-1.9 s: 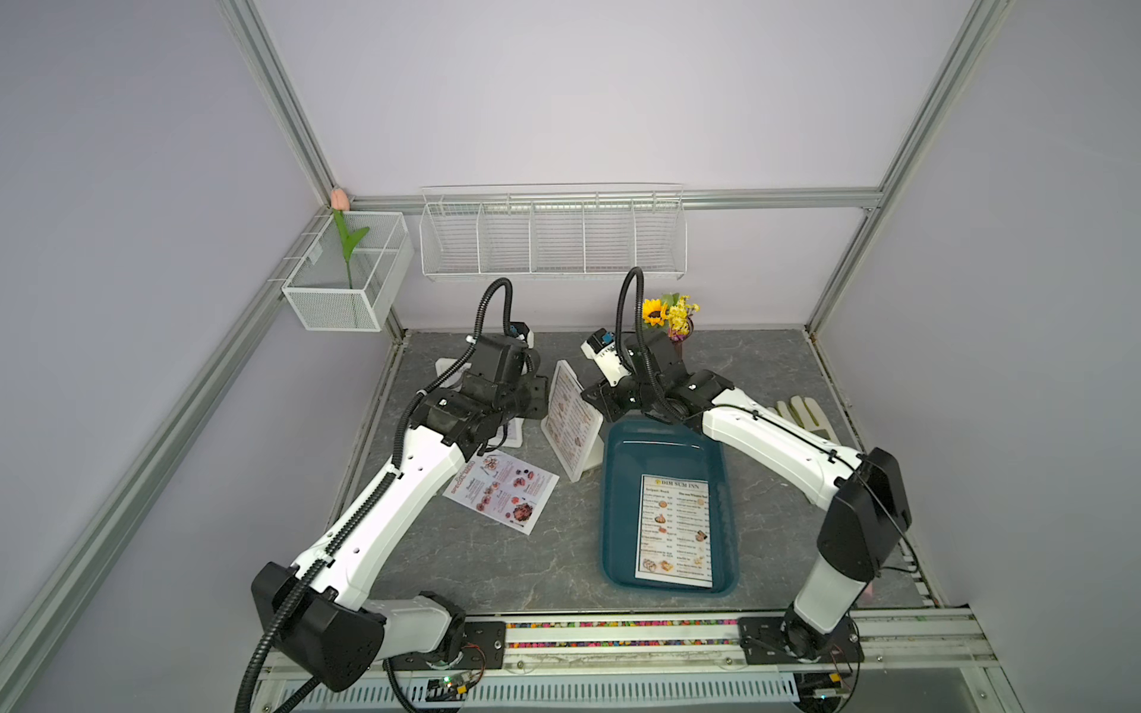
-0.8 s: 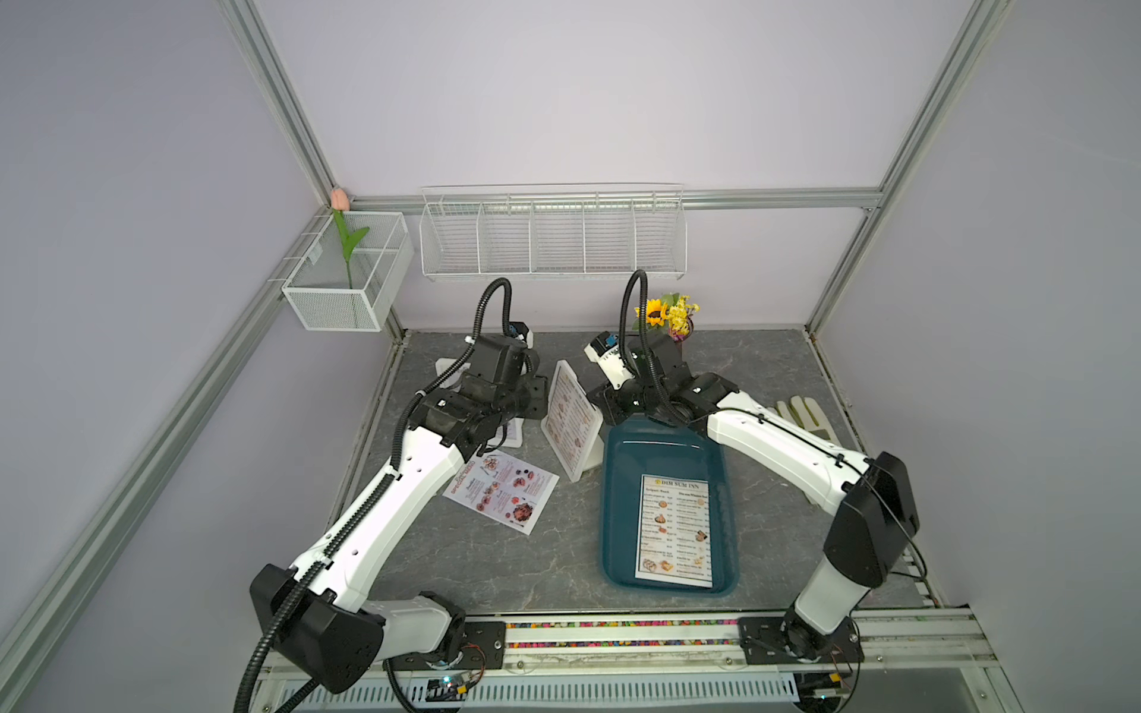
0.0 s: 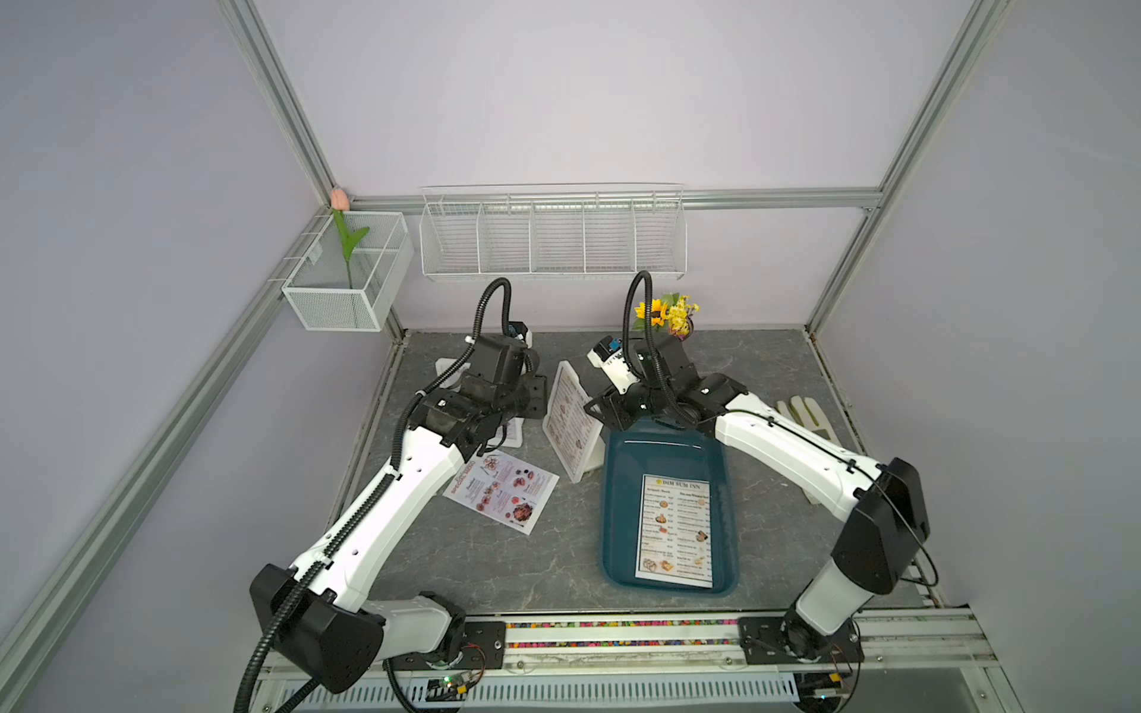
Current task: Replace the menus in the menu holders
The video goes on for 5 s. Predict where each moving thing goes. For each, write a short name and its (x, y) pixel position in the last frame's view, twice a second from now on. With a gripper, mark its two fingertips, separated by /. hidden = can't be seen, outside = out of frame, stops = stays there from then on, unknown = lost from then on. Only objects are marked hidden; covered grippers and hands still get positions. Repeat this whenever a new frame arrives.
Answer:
white menu holder with dim sum menu: (572, 422) (572, 417) (571, 411) (572, 406) (574, 401) (574, 397) (573, 386) (570, 375) stops
left gripper: (544, 392)/(540, 408) (542, 390)/(539, 407) (541, 388)/(537, 407) (558, 403)/(553, 420) (588, 431)/(579, 442) (603, 422)/(591, 431) (604, 410)/(591, 419) (598, 398)/(584, 408) (580, 390)/(567, 403) (511, 383)/(509, 404) (470, 385)/(475, 403)
right gripper: (583, 408)/(595, 419) (586, 407)/(598, 420) (589, 405)/(601, 420) (600, 396)/(613, 414) (618, 382)/(630, 404) (630, 390)/(644, 413) (633, 396)/(647, 417) (632, 397)/(647, 419) (622, 405)/(638, 425) (578, 422)/(596, 439) (522, 421)/(541, 437)

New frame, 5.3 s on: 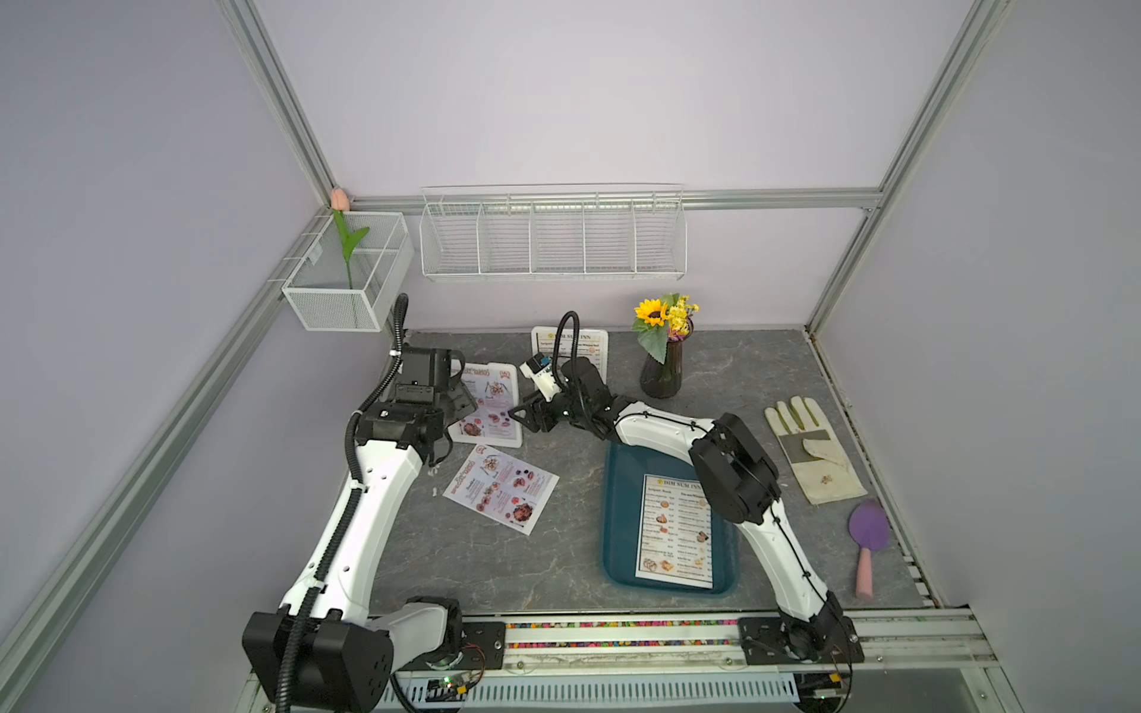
white menu holder: (483, 405) (483, 406) (497, 409) (527, 423) (542, 430) stops
pink special menu sheet: (483, 405) (483, 406) (497, 408) (526, 421) (542, 428) stops
left gripper: (469, 389)/(474, 406) (467, 390)/(472, 408) (466, 392)/(471, 410) (467, 393)/(473, 409) (480, 398)/(485, 415) (490, 409)/(494, 424) (495, 409)/(500, 421) (503, 405)/(509, 417) (510, 405)/(515, 417) (502, 395)/(506, 411) (496, 387)/(501, 403)
right gripper: (510, 412)/(530, 428) (510, 410)/(522, 421) (525, 419)/(534, 427) (554, 436)/(566, 444) (575, 425)/(589, 436) (566, 395)/(582, 409) (541, 395)/(557, 407) stops

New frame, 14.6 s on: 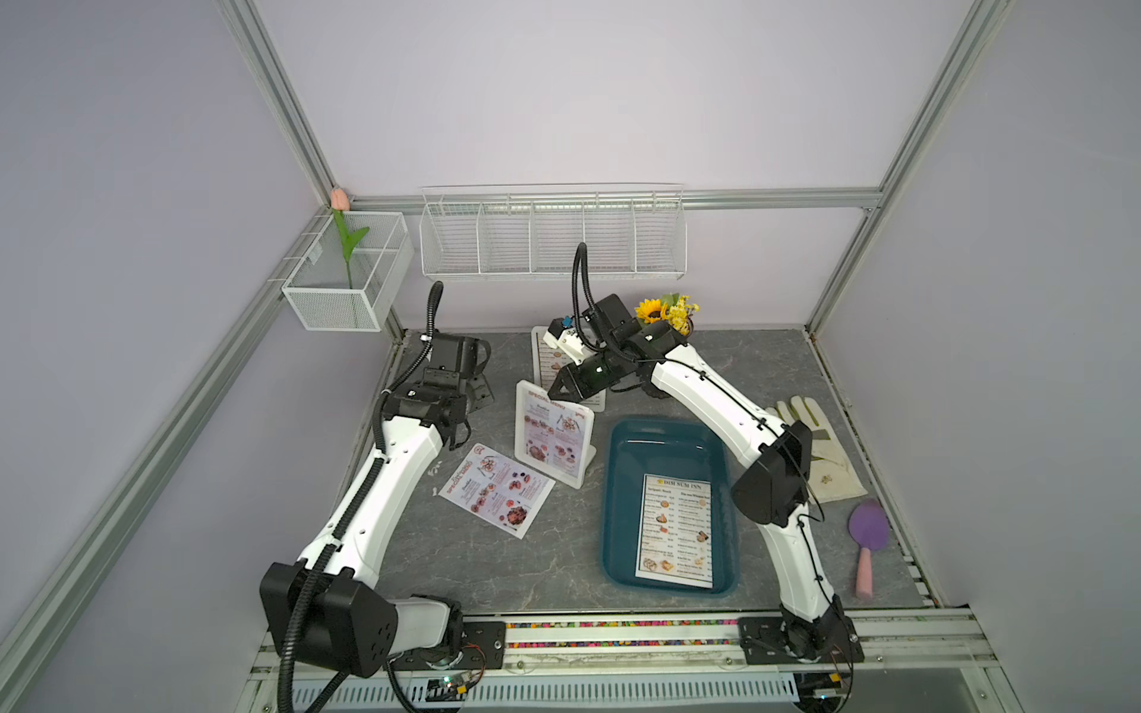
pink special menu sheet: (554, 430) (554, 430) (555, 426) (557, 416) (558, 408) (558, 404) (561, 384) (560, 332) (500, 412) (467, 504) (455, 548)
left gripper: (487, 383)/(492, 399) (485, 383)/(490, 399) (484, 382)/(489, 398) (483, 381)/(488, 397) (483, 381)/(488, 397) (483, 381)/(488, 397) (482, 377)/(487, 393) (461, 370)/(467, 386) (437, 365)/(443, 381) (428, 365)/(434, 380) (448, 374)/(454, 389)
right gripper: (547, 394)/(554, 399) (551, 394)/(556, 397) (553, 390)/(557, 393) (554, 379)/(558, 382) (553, 372)/(557, 376) (557, 370)/(560, 374) (566, 352)/(570, 355) (563, 318)/(565, 322) (514, 376)/(516, 379) (479, 450)/(485, 454) (493, 442)/(512, 454)

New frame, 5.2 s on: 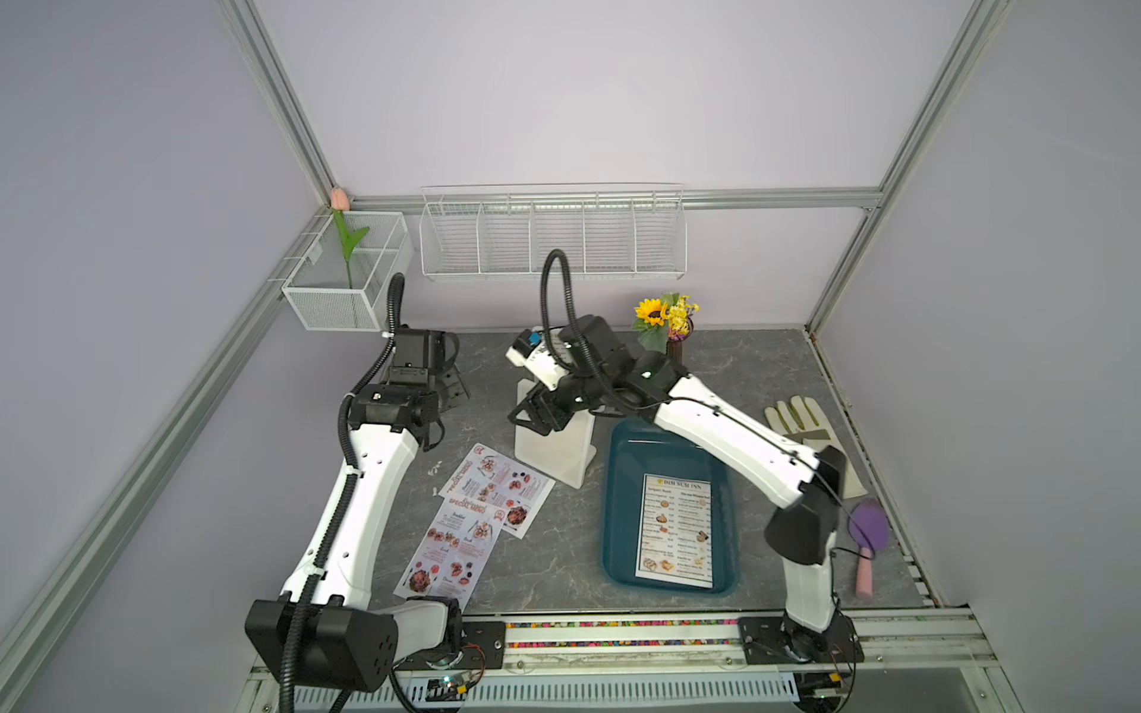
dim sum menu sheet: (674, 529) (674, 530) (683, 531) (678, 525) (664, 519) (651, 516) (640, 519) (629, 521) stops
left gripper: (462, 380)/(467, 396) (560, 458)/(556, 477) (617, 510)/(608, 524) (624, 504)/(615, 519) (624, 501)/(615, 516) (624, 498)/(615, 514) (623, 494)/(615, 510) stops
right gripper: (508, 417)/(533, 433) (651, 479)/(669, 494) (676, 504)/(678, 520) (666, 500)/(664, 516) (657, 487)/(655, 502) (647, 481)/(645, 495) (636, 485)/(636, 499) (626, 489)/(628, 503) stops

